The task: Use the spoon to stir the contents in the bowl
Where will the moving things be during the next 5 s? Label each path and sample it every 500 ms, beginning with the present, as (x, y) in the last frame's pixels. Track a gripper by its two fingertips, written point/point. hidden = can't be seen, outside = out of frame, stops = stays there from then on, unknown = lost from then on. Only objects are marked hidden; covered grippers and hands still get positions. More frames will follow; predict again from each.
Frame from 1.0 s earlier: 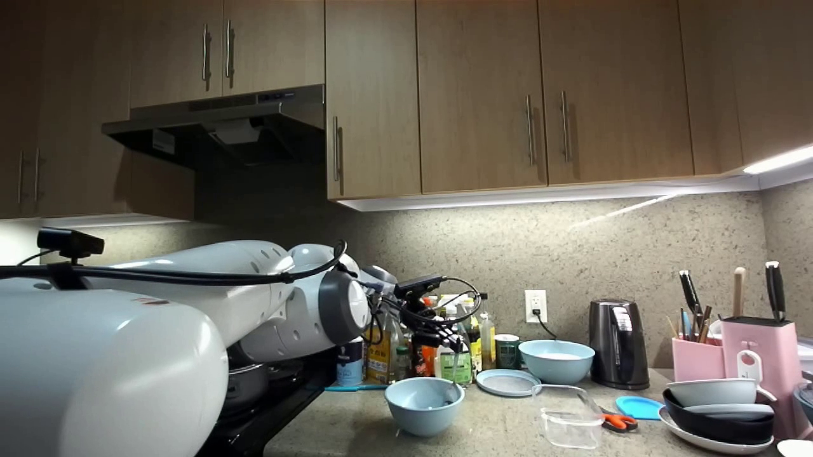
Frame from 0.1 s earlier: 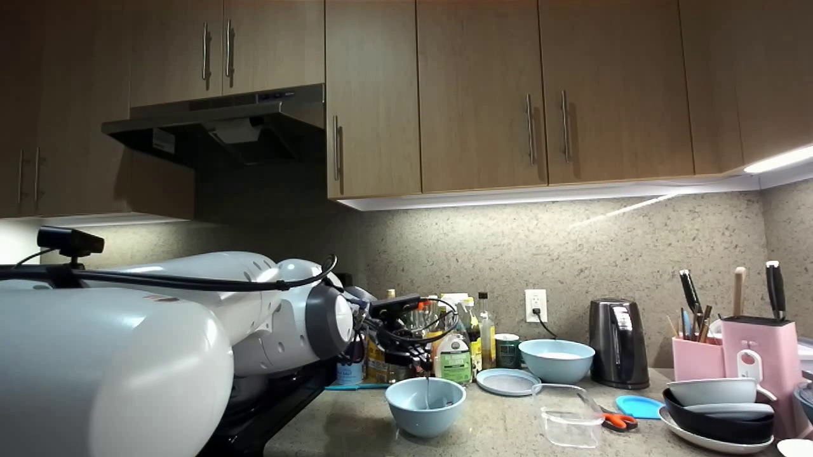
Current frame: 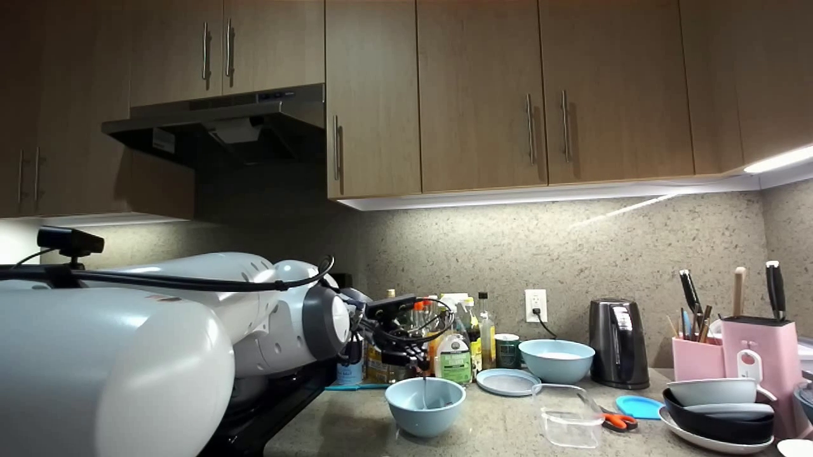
metal spoon: (424, 390) (425, 379) (442, 375) (436, 380) (429, 385) (422, 379) (447, 367) (462, 374) (446, 378) (429, 383) (434, 384)
gripper: (427, 366)/(427, 366) (426, 354)/(425, 355) (451, 346)/(451, 347) (463, 355)/(462, 355) (439, 361)/(438, 361) (425, 356)/(424, 356) (452, 339)/(452, 339) (467, 343)/(466, 344) (444, 369)/(443, 369) (423, 365)/(423, 365) (440, 358)/(439, 358)

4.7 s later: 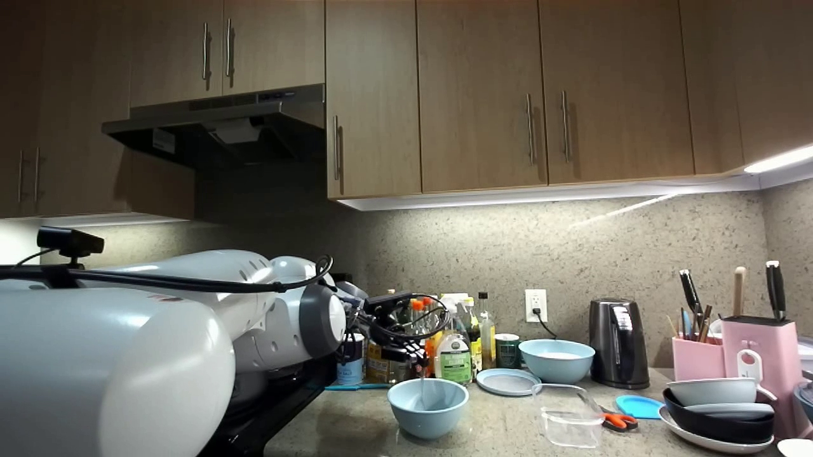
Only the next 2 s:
metal spoon: (423, 385) (439, 383) (450, 390) (453, 402) (453, 402)
gripper: (427, 363)/(426, 363) (446, 356)/(446, 356) (461, 365)/(460, 366) (468, 370)/(453, 376) (464, 356)/(438, 367)

